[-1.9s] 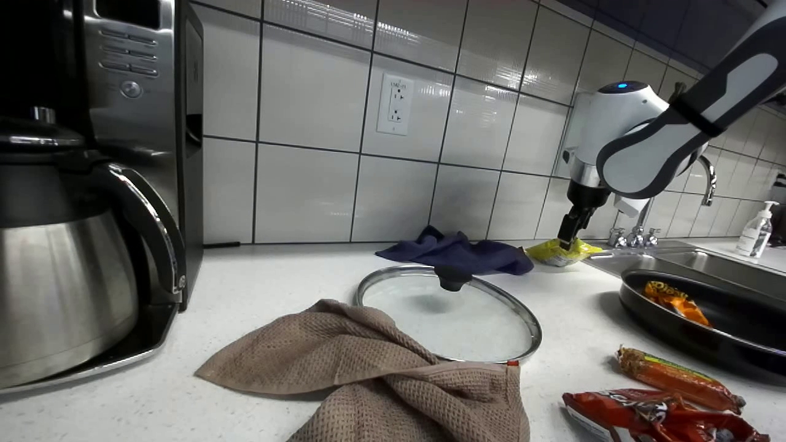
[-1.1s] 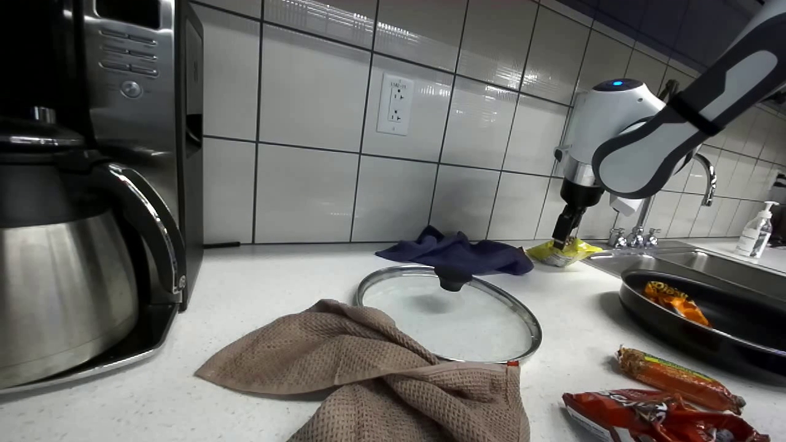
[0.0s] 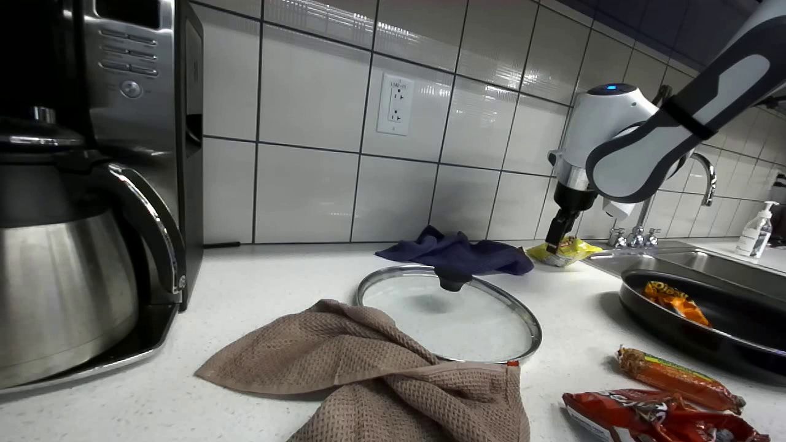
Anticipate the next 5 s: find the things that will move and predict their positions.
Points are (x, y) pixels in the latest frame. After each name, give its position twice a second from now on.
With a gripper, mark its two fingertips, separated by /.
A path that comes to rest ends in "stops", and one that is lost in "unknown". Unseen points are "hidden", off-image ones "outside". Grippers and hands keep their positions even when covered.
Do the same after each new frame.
yellow snack bag: (561, 252) (561, 252) (561, 252) (561, 252) (563, 251) (568, 242) (578, 233) (596, 229) (623, 230) (647, 231) (657, 233)
gripper: (564, 229)/(553, 251) (566, 235)/(555, 257) (565, 242)/(557, 258) (562, 251)/(561, 253) (566, 247)/(566, 247) (577, 226)/(577, 227) (593, 210)/(593, 210) (612, 203)/(611, 204) (638, 208)/(637, 208) (663, 205)/(663, 205) (672, 208)/(671, 208)

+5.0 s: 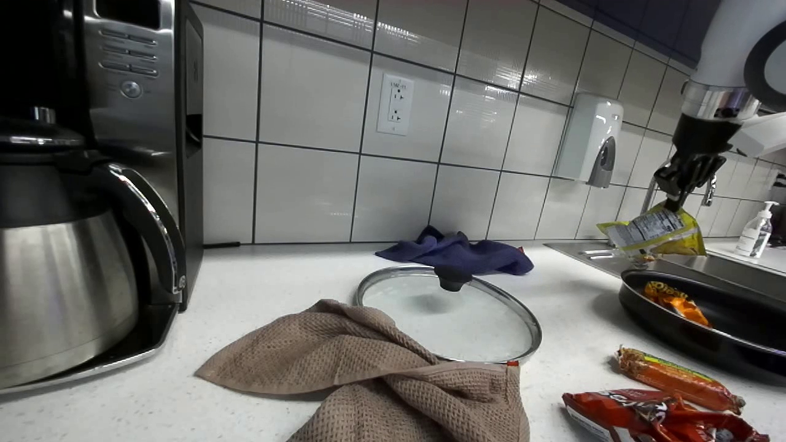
yellow snack bag: (657, 233) (677, 236) (693, 240) (704, 257) (709, 273) (714, 285) (723, 295) (728, 307) stops
gripper: (672, 208)/(671, 208) (691, 211)/(691, 211) (708, 210)/(708, 210) (717, 226)/(716, 226) (723, 240)/(722, 240) (715, 257)/(714, 257) (710, 250)/(697, 258) (712, 223)/(679, 242) (684, 228)/(650, 242) (652, 227)/(620, 236) (643, 229)/(614, 238)

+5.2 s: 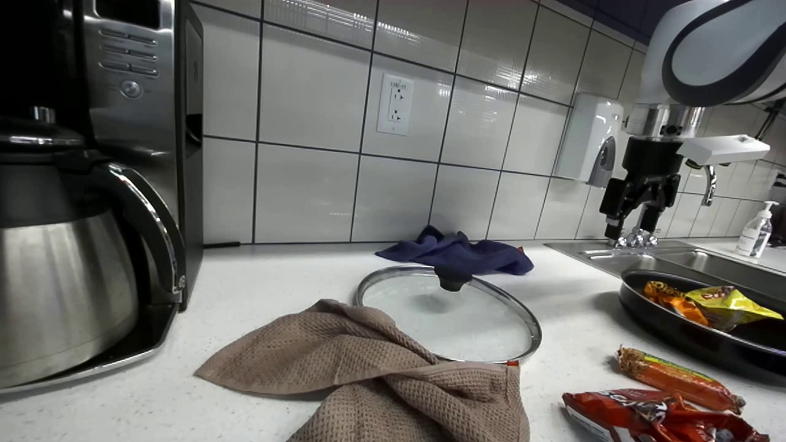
gripper: (644, 229)/(614, 238) (644, 229)/(614, 238) (636, 226)/(609, 236) (622, 225)/(599, 237) (608, 250)/(593, 266) (611, 278)/(608, 299) (612, 279)/(608, 300) (613, 289)/(617, 316) (627, 303)/(658, 344) (674, 354)/(736, 416) (680, 349)/(749, 417)

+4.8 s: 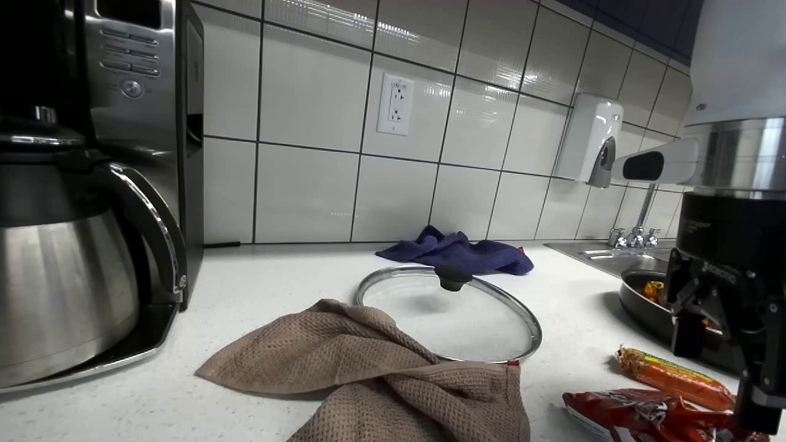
red snack bag: (663, 420) (663, 420) (663, 420) (663, 420) (658, 418) (655, 412) (657, 390) (675, 335) (705, 304) (731, 290) (758, 287)
gripper: (680, 354)/(748, 421) (677, 345)/(746, 412) (657, 340)/(714, 405) (638, 350)/(688, 417) (634, 366)/(670, 419) (643, 391)/(652, 405) (642, 375)/(642, 375) (667, 315)/(667, 315) (694, 286)/(694, 286) (729, 276)/(729, 276) (766, 277)/(766, 277)

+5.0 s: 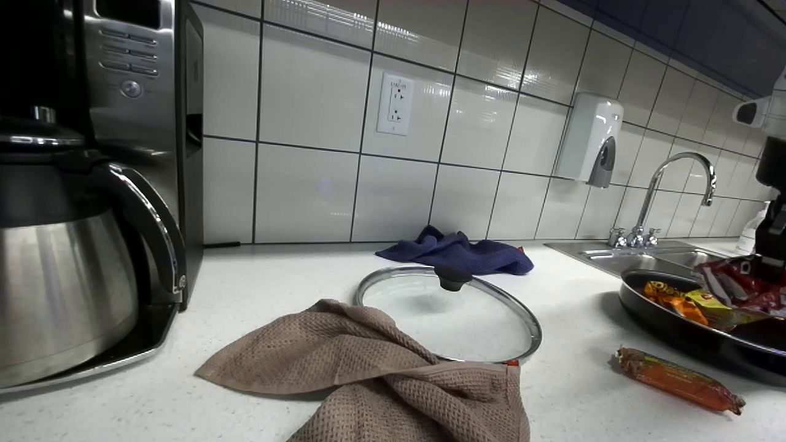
red snack bag: (758, 287) (774, 306) (781, 316) (771, 318) (762, 320) (755, 322) (749, 323) (745, 324) stops
crinkled orange snack bag: (675, 303) (675, 303) (675, 303) (675, 303) (673, 303) (671, 302) (668, 300) (663, 297) stops
gripper: (766, 277)/(766, 277) outside outside outside (777, 314)/(777, 314) (768, 317)/(767, 317) (761, 314)/(761, 314) (753, 301)/(746, 314) (751, 261)/(734, 288) (729, 236)/(706, 261) (699, 234)/(664, 248)

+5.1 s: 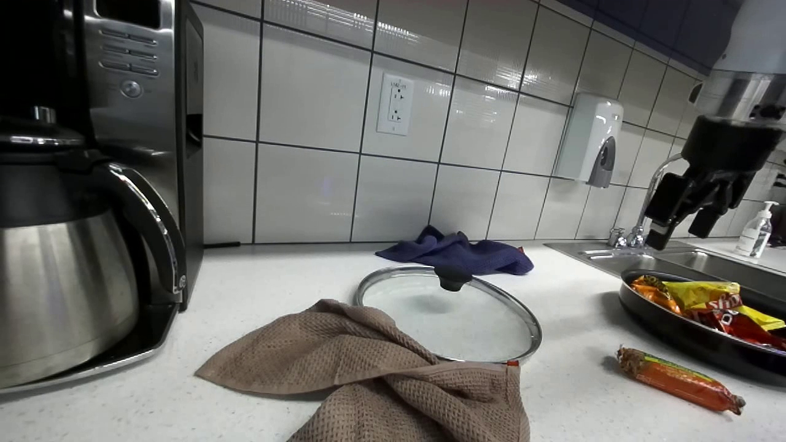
gripper: (693, 234)/(657, 247) (674, 237)/(637, 247) (674, 237)/(636, 247) (674, 237)/(636, 247) (668, 237)/(631, 247) (614, 240)/(579, 248) (557, 238)/(528, 250) (497, 235)/(470, 246) (462, 247)/(435, 257) (461, 260)/(436, 272) (465, 266)/(441, 281)

